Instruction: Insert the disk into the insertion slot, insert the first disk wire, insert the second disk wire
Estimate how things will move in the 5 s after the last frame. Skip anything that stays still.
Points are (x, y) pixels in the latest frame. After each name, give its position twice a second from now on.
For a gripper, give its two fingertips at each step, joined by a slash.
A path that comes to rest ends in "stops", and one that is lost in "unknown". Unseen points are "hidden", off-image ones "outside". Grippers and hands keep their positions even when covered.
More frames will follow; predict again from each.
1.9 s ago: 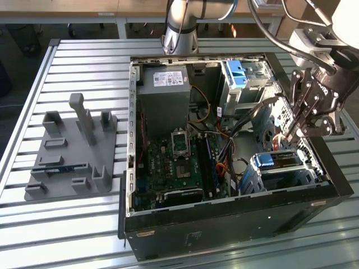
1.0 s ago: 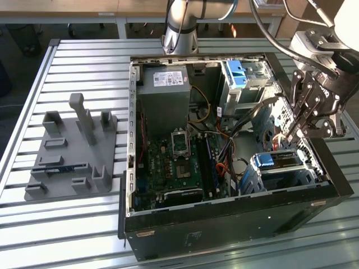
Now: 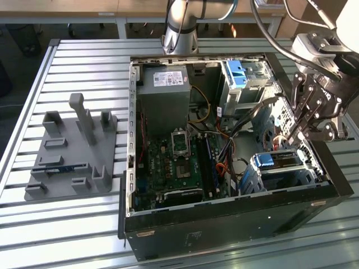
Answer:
gripper: (297, 125)/(299, 127) (298, 127)/(300, 130) (299, 129)/(300, 132) (298, 130)/(300, 132) (298, 130)/(300, 133) (297, 131)/(299, 133) stops

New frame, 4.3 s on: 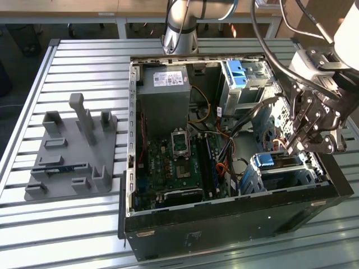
gripper: (297, 133)/(299, 135) (297, 134)/(299, 136) (297, 134)/(299, 136) (296, 134)/(298, 137) (296, 136)/(298, 138) (296, 132)/(301, 139) (299, 122)/(307, 132) (303, 113)/(312, 123) (306, 111)/(312, 118) stops

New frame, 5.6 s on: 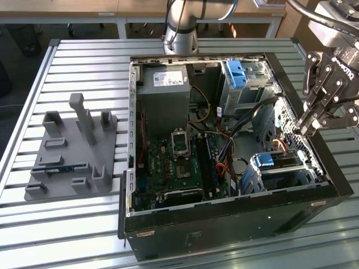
gripper: (307, 113)/(311, 117) (306, 112)/(310, 116) (299, 104)/(306, 112) (291, 94)/(303, 108) (288, 94)/(302, 108) (288, 96)/(299, 107) (286, 98)/(295, 106) (282, 100)/(291, 108) (278, 103)/(287, 110) (279, 106)/(288, 113) (277, 109)/(287, 116)

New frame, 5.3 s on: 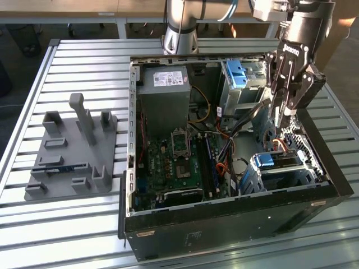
gripper: (276, 111)/(286, 117) (275, 114)/(285, 120) (276, 115)/(286, 121) (278, 117)/(288, 122) (276, 119)/(286, 124) (277, 120)/(287, 125) (277, 120)/(284, 123) stops

